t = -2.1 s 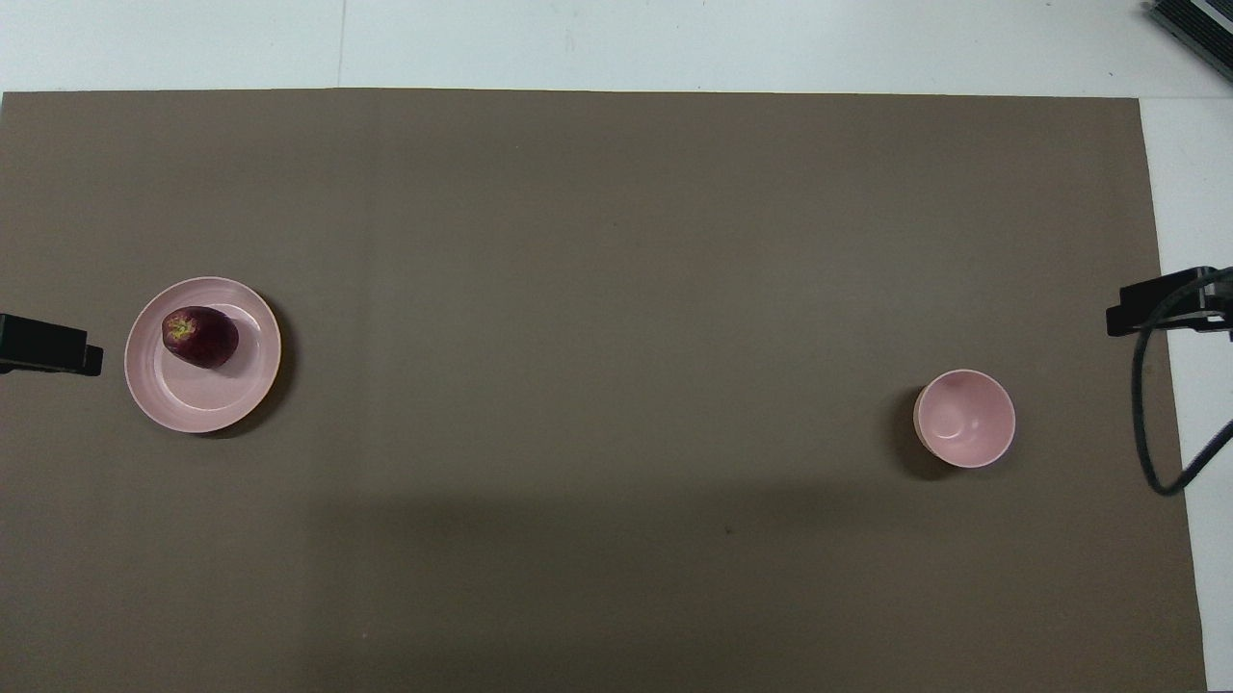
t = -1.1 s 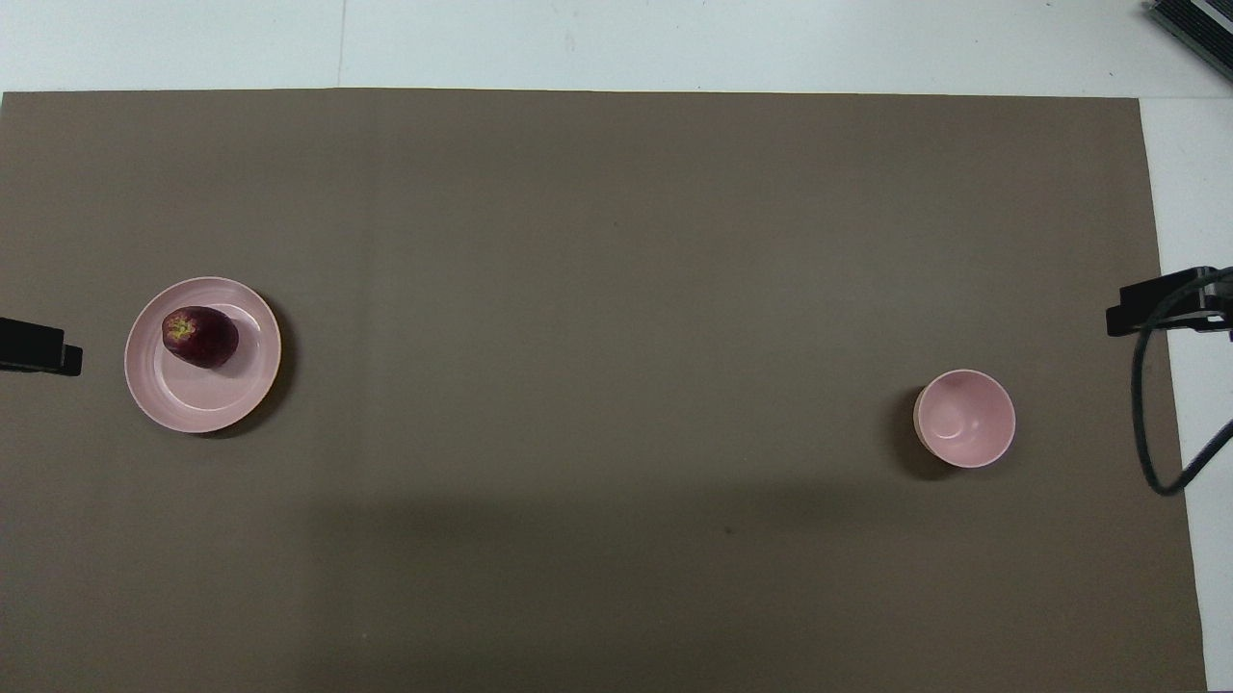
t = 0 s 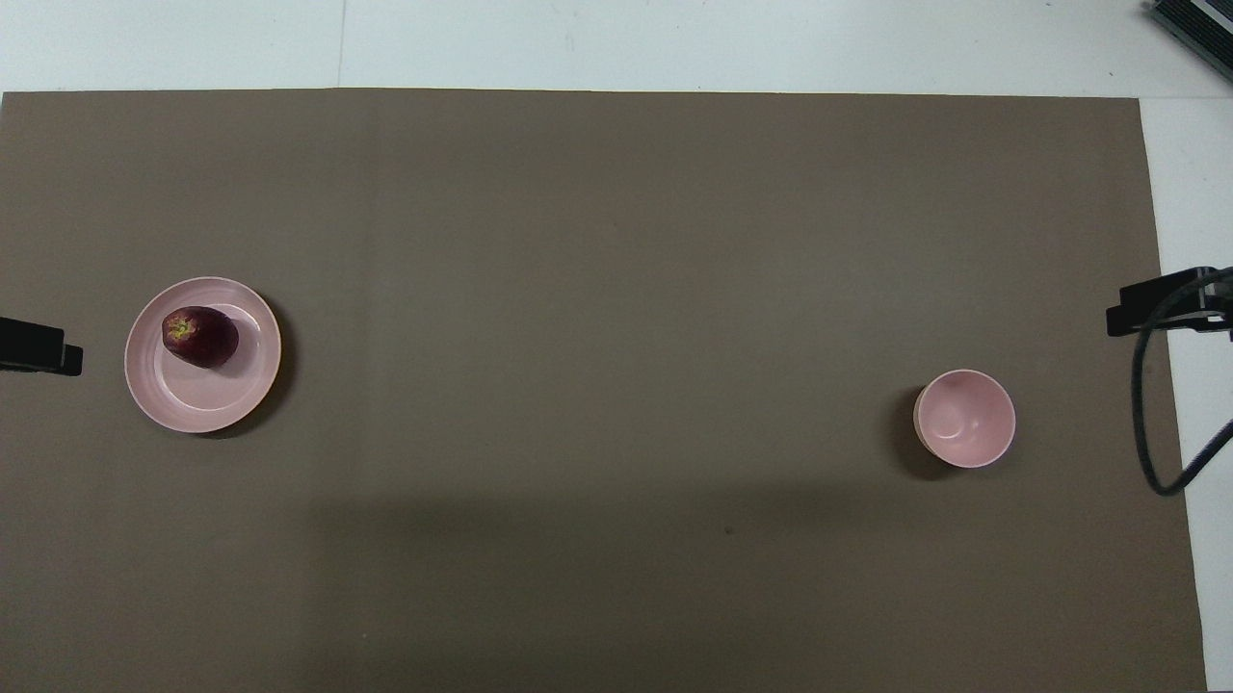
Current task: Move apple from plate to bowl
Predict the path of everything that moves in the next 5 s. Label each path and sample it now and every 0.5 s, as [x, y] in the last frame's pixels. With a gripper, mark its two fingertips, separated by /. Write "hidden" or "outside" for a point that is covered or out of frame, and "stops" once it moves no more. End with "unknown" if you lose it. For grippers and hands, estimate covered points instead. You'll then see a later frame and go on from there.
robot's left gripper: [67, 361]/outside [67, 360]/outside [80, 341]/outside [123, 325]/[31, 337] [179, 315]/[100, 328] [213, 322]/[141, 334] [226, 329]/[157, 342] [233, 328]/[167, 341] [229, 331]/[179, 340] [234, 329]/[186, 338] [210, 308]/[159, 318]

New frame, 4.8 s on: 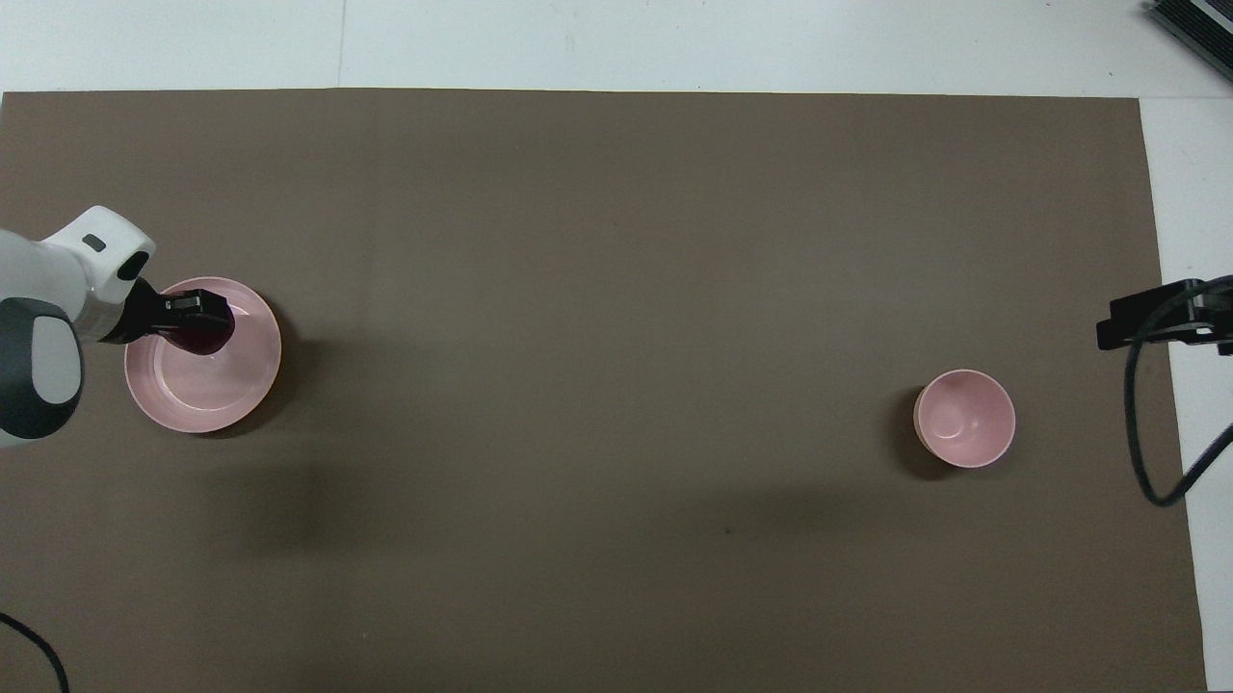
dark red apple: [197, 321] [196, 301] [264, 287] [332, 264] [381, 233] [465, 274] [541, 307] [588, 326] stops
robot's left gripper: [221, 317]/[171, 326] [217, 292]/[171, 309] [283, 274]/[254, 299] [348, 244]/[335, 277] [391, 214]/[392, 251] [476, 259]/[469, 282] [563, 297]/[544, 313] [609, 318]/[584, 330] [614, 321]/[588, 332] [611, 320]/[585, 331] [613, 321]/[581, 340]
robot's right gripper: [1220, 341]/[1107, 336] [1220, 346]/[1107, 340] [1212, 364]/[1100, 358] [1161, 356]/[1052, 355] [963, 386]/[874, 348] [803, 393]/[740, 312] [689, 375]/[662, 267] [639, 371]/[634, 259] [619, 381]/[614, 271] [611, 377]/[606, 285] [609, 377]/[604, 287]

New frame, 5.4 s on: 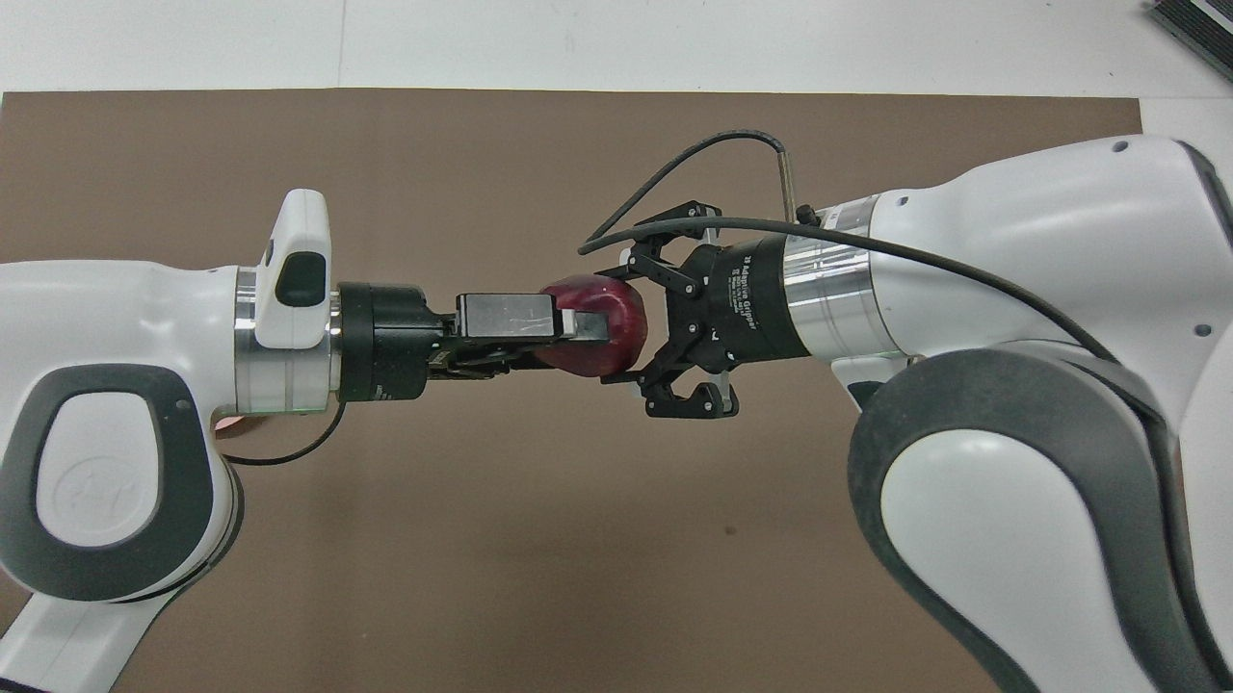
dark red apple: [589, 325] [640, 301] [721, 285] [798, 337] [896, 366] [976, 373] [994, 385] [987, 403] [959, 413] stops
robot's left gripper: [598, 326]/[553, 351] [527, 315]/[462, 343] [423, 325]/[342, 350] [287, 327]/[196, 350] [164, 348]/[60, 357] [97, 313]/outside [106, 309]/outside [106, 322]/outside [105, 332]/outside stops
robot's right gripper: [609, 373]/[603, 283] [668, 341]/[648, 255] [752, 313]/[718, 238] [833, 341]/[776, 299] [930, 352]/[865, 337] [1013, 340]/[945, 354] [1062, 353]/[999, 370] [1005, 378]/[953, 399] [991, 406]/[942, 427] [1048, 374]/[980, 404] [1107, 340]/[1021, 368]

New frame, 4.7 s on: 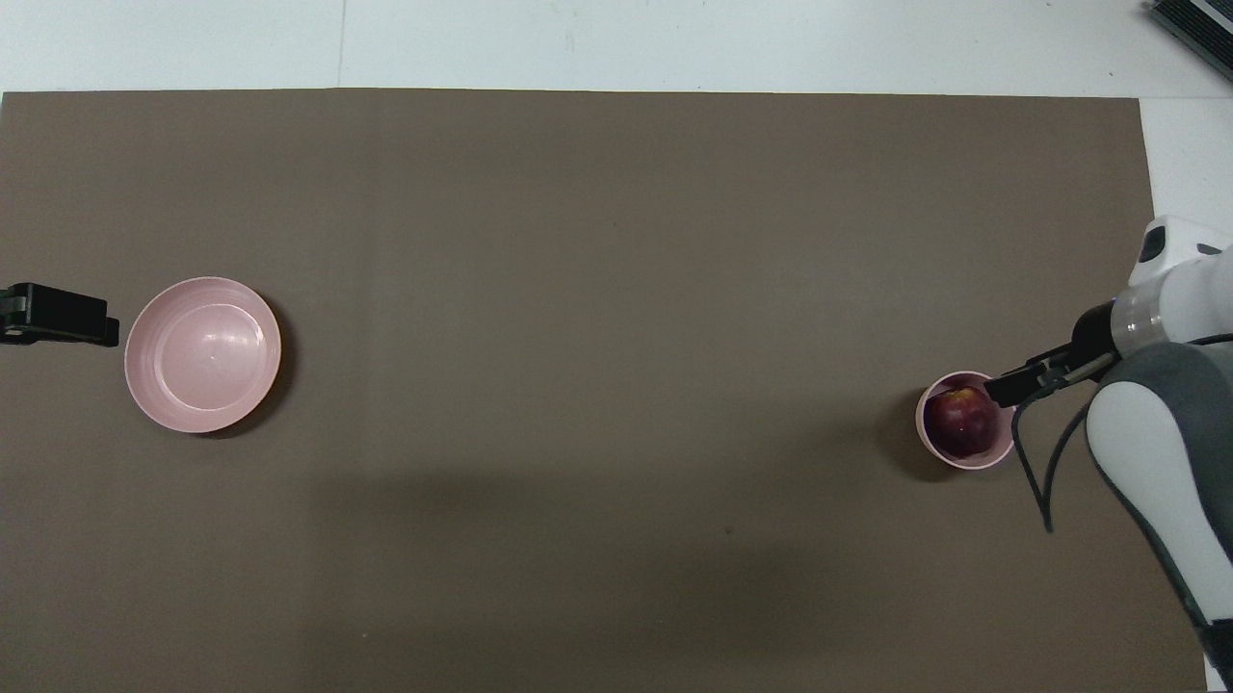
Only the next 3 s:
robot's right gripper: [1063, 355]/[992, 389] [1121, 327]/[1026, 347] [1156, 314]/[1054, 308] [1172, 305]/[1064, 302] [1168, 321]/[1060, 319] stops

